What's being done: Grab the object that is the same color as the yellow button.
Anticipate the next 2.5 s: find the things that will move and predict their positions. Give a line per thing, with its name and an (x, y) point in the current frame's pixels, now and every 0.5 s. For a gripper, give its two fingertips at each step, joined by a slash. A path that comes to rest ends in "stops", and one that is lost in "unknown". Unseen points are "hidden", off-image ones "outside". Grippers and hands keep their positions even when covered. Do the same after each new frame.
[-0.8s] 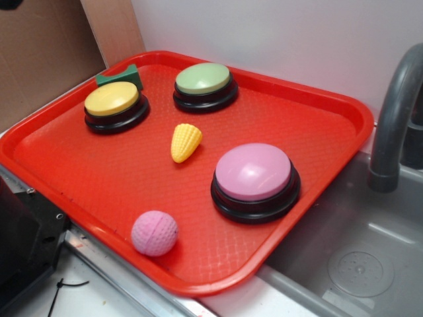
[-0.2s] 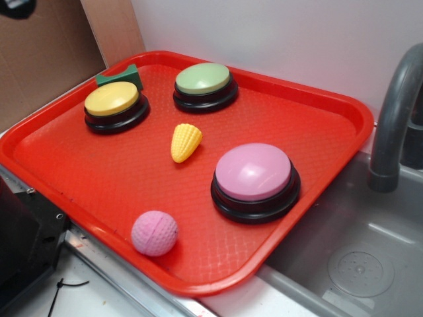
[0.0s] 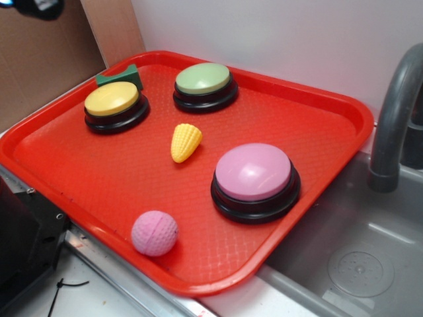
yellow toy corn: (186, 142) (186, 142) (186, 142) (186, 142) (184, 142) (175, 139)
robot's right gripper: (18, 5)/(55, 14) (89, 38)/(136, 40) (143, 92)/(197, 91) (154, 137)/(206, 129) (159, 150)/(209, 143) (166, 152)/(204, 146)

